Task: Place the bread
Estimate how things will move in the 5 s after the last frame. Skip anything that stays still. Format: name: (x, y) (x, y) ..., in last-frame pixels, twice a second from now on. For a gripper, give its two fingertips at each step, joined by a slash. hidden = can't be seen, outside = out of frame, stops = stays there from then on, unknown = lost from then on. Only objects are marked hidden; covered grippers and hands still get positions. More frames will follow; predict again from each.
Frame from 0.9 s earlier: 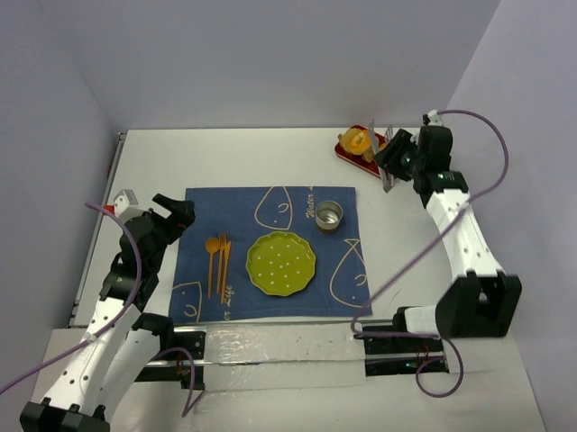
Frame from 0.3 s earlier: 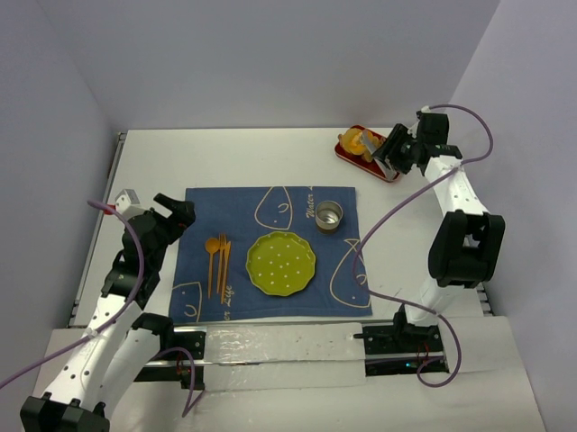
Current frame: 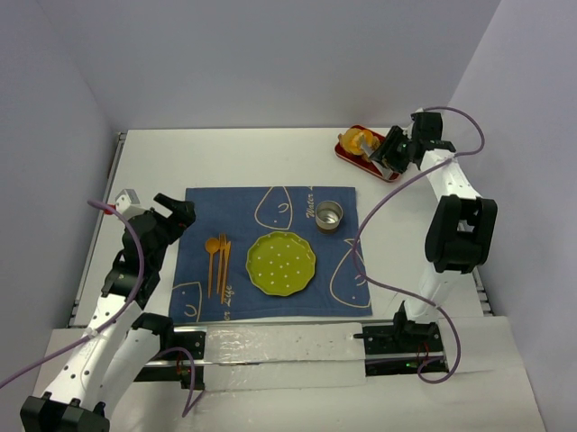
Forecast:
orange bagel: (360, 141) (359, 135) (291, 166) (270, 228) (278, 253) stops
metal tongs: (378, 157) (377, 152) (331, 194) (317, 250) (324, 271) (331, 265) (338, 251) (334, 228) (317, 172) (306, 130) (308, 137)
robot's right gripper: (370, 158)/(381, 166) (373, 155)/(378, 159) (341, 178)/(346, 179) (317, 264)/(321, 263) (317, 279)/(326, 280) (323, 272)/(336, 272) (332, 254)/(342, 255) (330, 243)/(337, 243) (312, 165)/(320, 166) (295, 129)/(303, 130) (301, 141)/(310, 144)

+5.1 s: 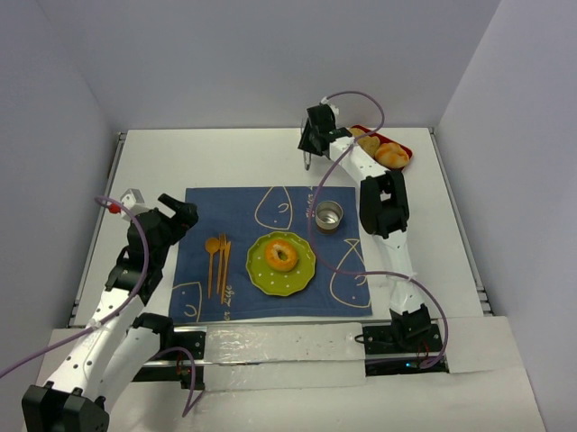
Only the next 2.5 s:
metal tongs: (308, 141) (310, 151) (310, 157) stops
robot's right gripper: (302, 147)/(311, 149) (302, 154)/(318, 160) (300, 147)/(325, 154) (343, 143)/(373, 154) (371, 208)/(399, 222) (374, 203)/(401, 220)

